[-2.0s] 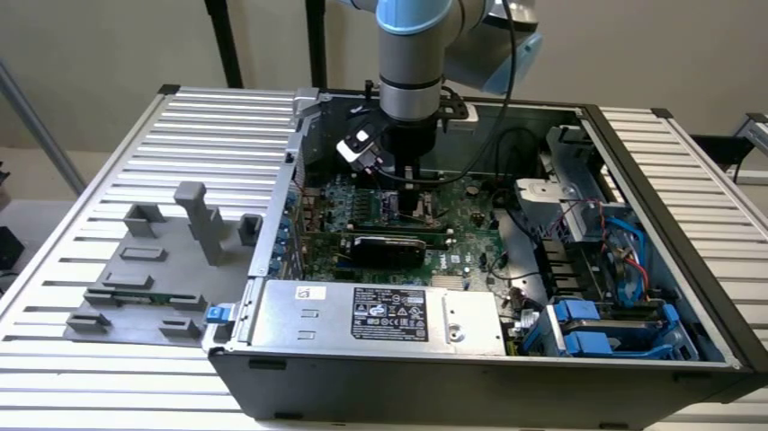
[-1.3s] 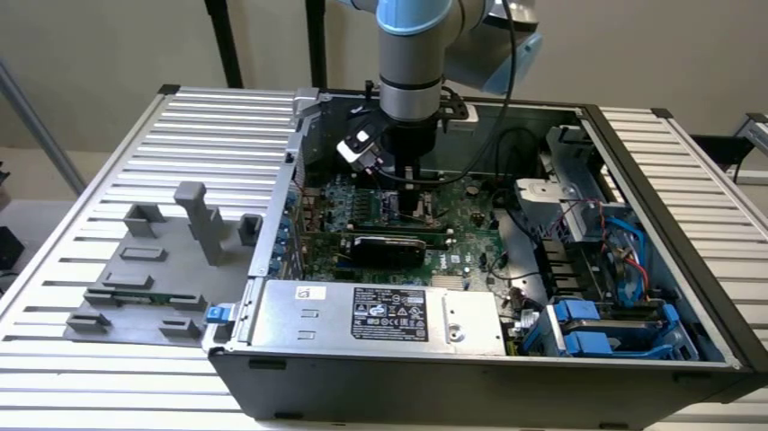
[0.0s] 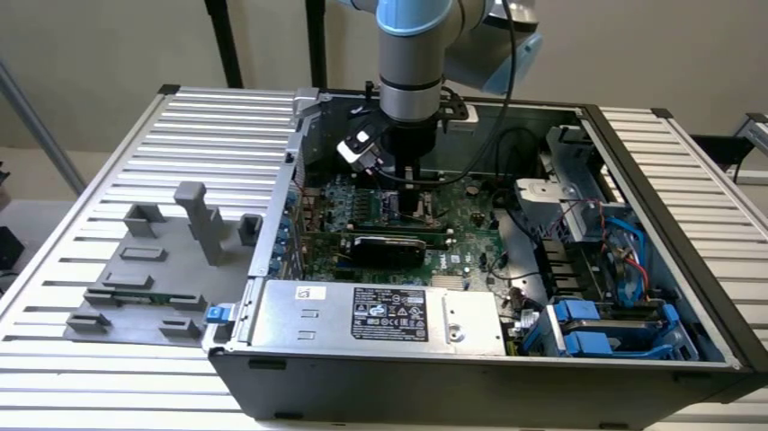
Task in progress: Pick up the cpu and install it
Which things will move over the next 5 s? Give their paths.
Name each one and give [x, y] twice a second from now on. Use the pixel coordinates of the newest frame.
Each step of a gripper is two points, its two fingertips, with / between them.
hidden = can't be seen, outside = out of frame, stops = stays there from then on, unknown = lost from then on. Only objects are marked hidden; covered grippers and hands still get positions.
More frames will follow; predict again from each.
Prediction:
gripper: [406, 218]/[404, 196] [406, 218]/[404, 195] [406, 214]/[405, 192] [407, 209]/[405, 191] [407, 204]/[406, 194] [406, 199]/[406, 199] [406, 199]/[406, 199] [406, 199]/[406, 199] [406, 199]/[406, 199] [416, 198]/[416, 198] [431, 193]/[431, 192]

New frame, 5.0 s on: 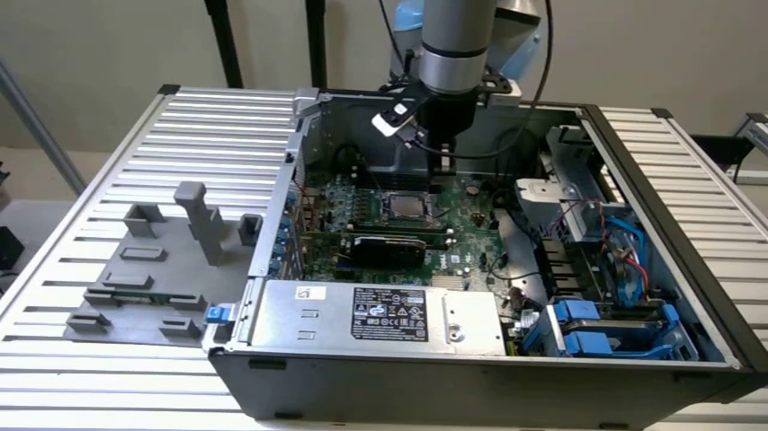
gripper: [431, 193]/[431, 192] [447, 184]/[447, 184] [462, 180]/[462, 179] [477, 180]/[477, 180] [486, 184]/[486, 184] [484, 191]/[484, 191] [475, 193]/[475, 193] [463, 193]/[463, 192] [451, 192]/[450, 192] [435, 191]/[435, 191] [418, 191]/[418, 190]

